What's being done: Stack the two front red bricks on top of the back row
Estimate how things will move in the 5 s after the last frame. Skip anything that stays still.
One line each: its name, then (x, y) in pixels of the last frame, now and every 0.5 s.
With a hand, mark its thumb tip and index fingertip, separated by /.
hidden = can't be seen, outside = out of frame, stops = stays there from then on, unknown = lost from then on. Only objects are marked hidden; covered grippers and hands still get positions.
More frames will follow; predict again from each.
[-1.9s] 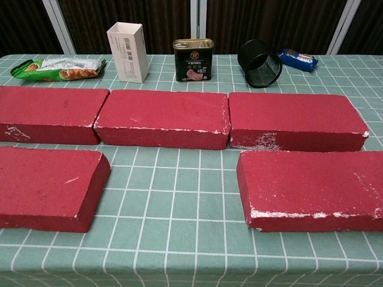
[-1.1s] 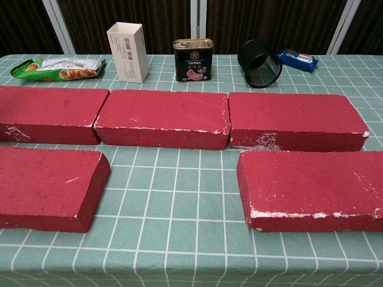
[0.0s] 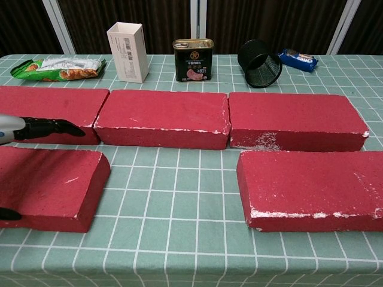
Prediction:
red brick: (45, 188) (46, 187) (47, 185) (47, 185) (48, 179) (48, 148) (55, 103) (67, 95) (80, 96) (85, 98) (85, 98)
left robot hand: (20, 216)/(85, 135) (26, 219)/(86, 142) (23, 221)/(81, 144) (21, 223)/(79, 145) (23, 216)/(79, 139) (17, 185)/(76, 104) (40, 132)/(92, 66) (74, 118)/(120, 65) (93, 117)/(133, 68) (98, 119)/(137, 70) (98, 119)/(137, 70)

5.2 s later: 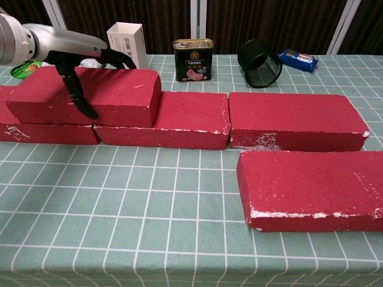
red brick with white chips: (316, 191) (316, 191) (316, 191) (316, 191) (316, 191) (316, 191) (316, 191) (316, 191) (316, 191) (316, 190) (314, 169)
left robot hand: (98, 118)/(136, 69) (98, 119)/(138, 70) (98, 121)/(138, 71) (97, 123)/(139, 70) (90, 117)/(132, 64) (63, 104)/(104, 43) outside outside outside outside outside
right robot hand: outside outside outside outside outside outside outside (381, 219)/(327, 131) (367, 232)/(315, 145) (356, 232)/(307, 147) (355, 210)/(308, 124)

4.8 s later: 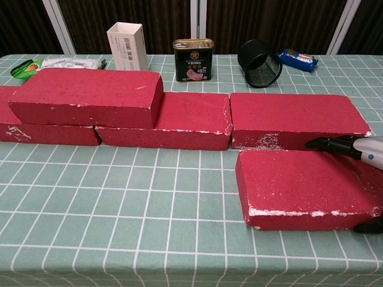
red brick with white chips: (315, 190) (314, 138) (297, 83) (263, 81) (246, 93) (239, 96) (234, 98) (230, 100) stops
right robot hand: (354, 230)/(306, 145) (356, 180)/(311, 92) (324, 119)/(287, 41) (282, 109)/(248, 47) (265, 118)/(234, 60) (258, 121)/(228, 64) (252, 122)/(224, 66) (248, 124)/(220, 67) (246, 124)/(219, 69) (244, 125)/(218, 70) (247, 127)/(220, 72)

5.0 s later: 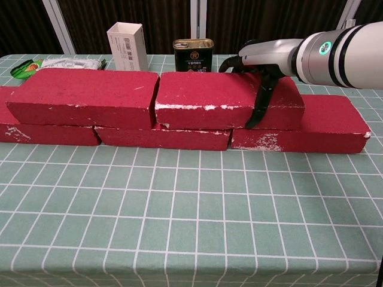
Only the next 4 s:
right robot hand: (247, 127)/(220, 72) (245, 127)/(219, 72) (247, 127)/(220, 71) (250, 120)/(221, 59) (309, 92)/(281, 22) (314, 114)/(288, 50) (305, 115)/(281, 52) (301, 116)/(277, 53) (327, 105)/(301, 33)

